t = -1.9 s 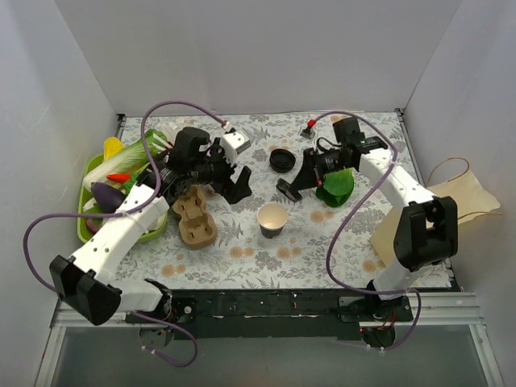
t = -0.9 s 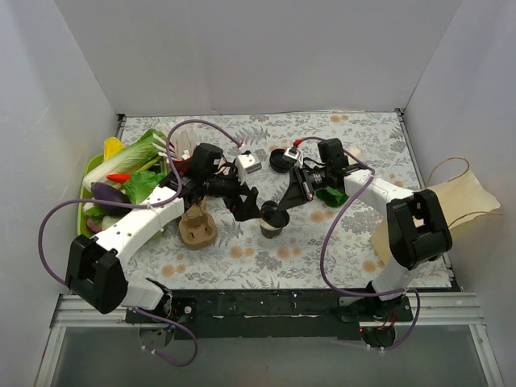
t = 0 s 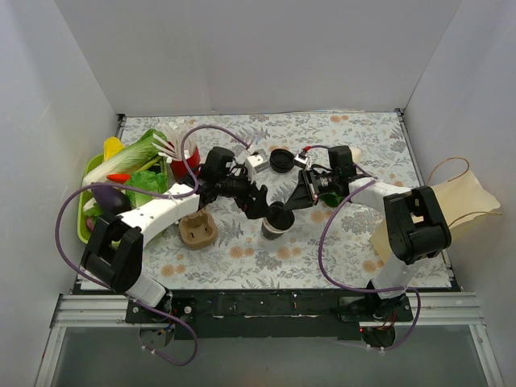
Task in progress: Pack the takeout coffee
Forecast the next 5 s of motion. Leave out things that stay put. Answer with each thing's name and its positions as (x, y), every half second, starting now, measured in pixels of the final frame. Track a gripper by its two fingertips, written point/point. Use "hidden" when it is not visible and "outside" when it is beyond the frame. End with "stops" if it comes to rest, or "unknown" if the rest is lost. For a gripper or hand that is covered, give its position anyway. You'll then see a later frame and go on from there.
robot's right gripper: (283, 207)/(283, 207) (283, 206)/(283, 207) (284, 204)/(285, 205) (286, 205)/(287, 207) (286, 206)/(288, 208) (287, 207)/(288, 209) (286, 206)/(288, 207) (284, 205)/(286, 205) (282, 200)/(285, 199) (278, 198)/(280, 197) (274, 199)/(277, 198)

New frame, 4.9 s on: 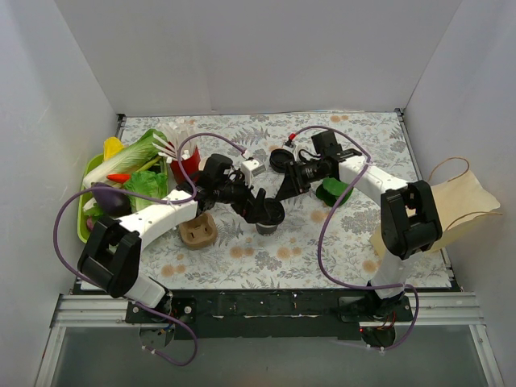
robot's left gripper: (256, 202)/(270, 217) (256, 202)/(270, 217) (253, 207)/(268, 221) (253, 208)/(267, 222) (253, 208)/(267, 222) (253, 208)/(268, 222) (249, 205)/(266, 217) (244, 218)/(259, 222) (249, 216)/(262, 216) (243, 220)/(256, 214) (244, 220)/(256, 214)
robot's right gripper: (274, 199)/(277, 198) (271, 199)/(274, 198) (272, 201)/(275, 198) (272, 201)/(276, 197) (274, 204)/(279, 201) (274, 205)/(277, 203) (274, 205)/(277, 203) (273, 204)/(278, 198) (273, 212)/(275, 209) (270, 209)/(272, 208) (269, 212)/(271, 212)

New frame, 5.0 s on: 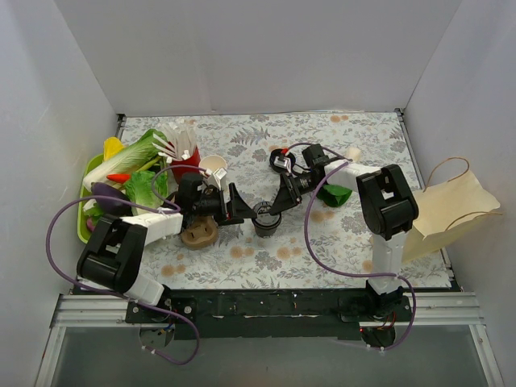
robot's left gripper: (244, 220)/(256, 214) (244, 221)/(256, 215) (244, 220)/(256, 215) (244, 221)/(256, 215) (242, 216)/(255, 208) (241, 214)/(255, 210) (243, 218)/(253, 215) (239, 227)/(251, 224) (242, 229)/(255, 226) stops

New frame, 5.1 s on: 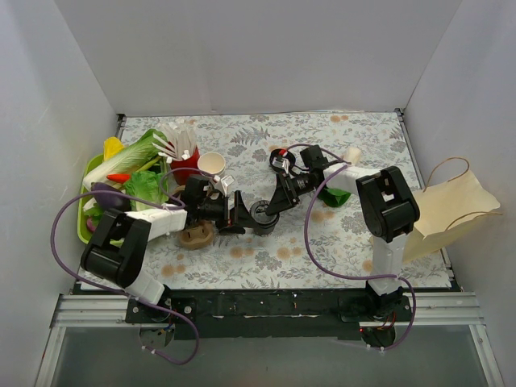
black paper coffee cup: (263, 219) (263, 216) (264, 215) (264, 215) (264, 214) (262, 205) (258, 195) (256, 186) stops
black plastic lid: (264, 214) (264, 211) (264, 210) (264, 210) (264, 209) (262, 200) (258, 189) (255, 181) stops
robot's left gripper: (244, 231)/(257, 225) (245, 214)/(258, 215) (242, 189)/(256, 194) (219, 168)/(236, 174) (215, 170)/(233, 175) (216, 175)/(233, 178) (216, 177)/(233, 179) (213, 177)/(231, 178) (216, 173)/(232, 176) (230, 184)/(244, 180) (239, 190)/(253, 180)
robot's right gripper: (266, 212)/(270, 213) (265, 209)/(270, 206) (272, 200)/(275, 182) (269, 222)/(261, 198) (270, 224)/(262, 198) (273, 224)/(269, 197) (264, 210)/(262, 185) (256, 199)/(255, 174) (258, 197)/(261, 170) (260, 170)/(270, 157) (257, 172)/(265, 170)

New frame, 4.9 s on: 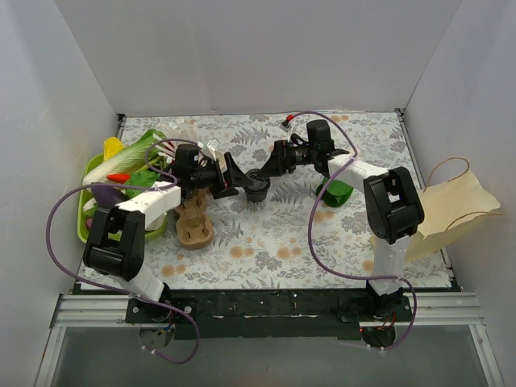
black paper coffee cup: (257, 186) (257, 186) (257, 186) (257, 186) (257, 186) (257, 186) (258, 185) (258, 184) (259, 183) (262, 178) (265, 173)
black plastic lid: (256, 181) (256, 181) (256, 181) (256, 180) (256, 180) (256, 180) (257, 179) (257, 178) (258, 177) (262, 172) (265, 167)
robot's left gripper: (238, 192)/(253, 183) (240, 187)/(255, 177) (239, 190)/(255, 183) (241, 193)/(258, 186) (241, 199)/(257, 189) (240, 200)/(254, 189) (238, 193)/(255, 186) (247, 206)/(261, 210) (259, 215)/(260, 216) (263, 200)/(264, 201) (260, 189)/(261, 190)
robot's right gripper: (257, 173)/(265, 171) (258, 173)/(266, 173) (258, 173)/(266, 173) (260, 180)/(268, 181) (261, 180)/(269, 182) (261, 183)/(270, 187) (261, 178)/(270, 178) (276, 164)/(287, 157) (293, 157)/(307, 146) (298, 158)/(312, 149) (300, 157)/(314, 150)

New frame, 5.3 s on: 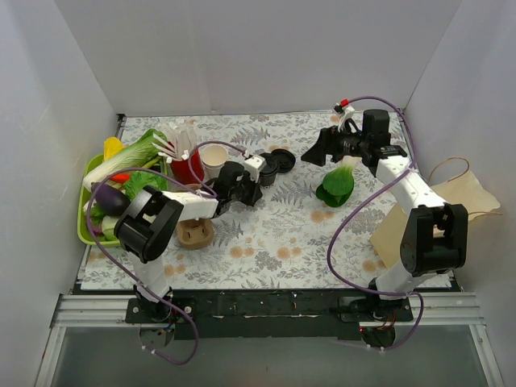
black paper coffee cup: (267, 170) (262, 165) (258, 161) (256, 157) stops
black plastic lid: (267, 164) (262, 159) (258, 155) (256, 151) stops
robot's left gripper: (262, 194)/(263, 195) (278, 191)/(279, 192) (268, 182)/(269, 183) (268, 185)/(273, 190) (242, 186)/(257, 202) (183, 198)/(203, 201) (177, 201)/(193, 200) (181, 207)/(199, 205) (182, 210)/(197, 208) (185, 216)/(198, 214) (187, 216)/(196, 214)
robot's right gripper: (302, 156)/(316, 149) (305, 153)/(318, 147) (310, 155)/(324, 150) (311, 156)/(325, 151) (314, 168)/(330, 163) (321, 171)/(338, 162) (319, 167)/(335, 160) (319, 167)/(335, 160) (319, 170)/(335, 164) stops

